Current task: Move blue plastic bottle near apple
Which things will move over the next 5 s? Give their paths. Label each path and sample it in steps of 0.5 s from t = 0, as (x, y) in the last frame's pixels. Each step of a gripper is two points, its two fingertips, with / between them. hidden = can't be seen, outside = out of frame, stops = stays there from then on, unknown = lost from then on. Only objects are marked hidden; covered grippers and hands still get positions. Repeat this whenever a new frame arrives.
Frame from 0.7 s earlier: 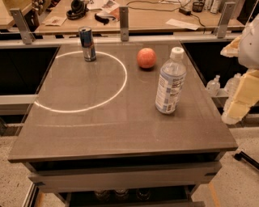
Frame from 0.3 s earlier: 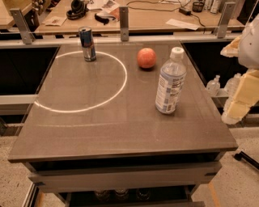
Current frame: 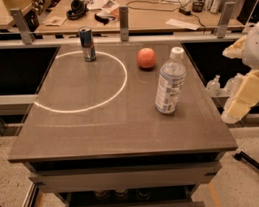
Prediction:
robot gripper: (224, 53)/(224, 119) (233, 62)/(231, 123) (234, 69)/(231, 126) (230, 74)/(228, 130) (227, 79)/(225, 133) (224, 83)/(217, 135) (220, 87)/(212, 137) (206, 82)/(200, 130) (193, 78)/(190, 124) (182, 76)/(181, 120) (176, 76)/(174, 112)

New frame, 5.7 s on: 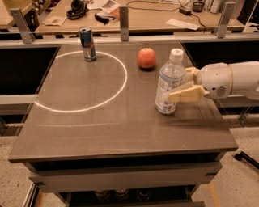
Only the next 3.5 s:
clear plastic bottle with blue label: (170, 83) (170, 83) (171, 75) (173, 64) (174, 54) (176, 45) (171, 45) (168, 47)
robot gripper: (170, 77)/(164, 97) (169, 78)/(162, 95) (171, 71)/(163, 87) (172, 61)/(164, 76) (173, 51)/(165, 66) (174, 42)/(166, 56) (170, 42)/(161, 54) (166, 44)/(158, 54)

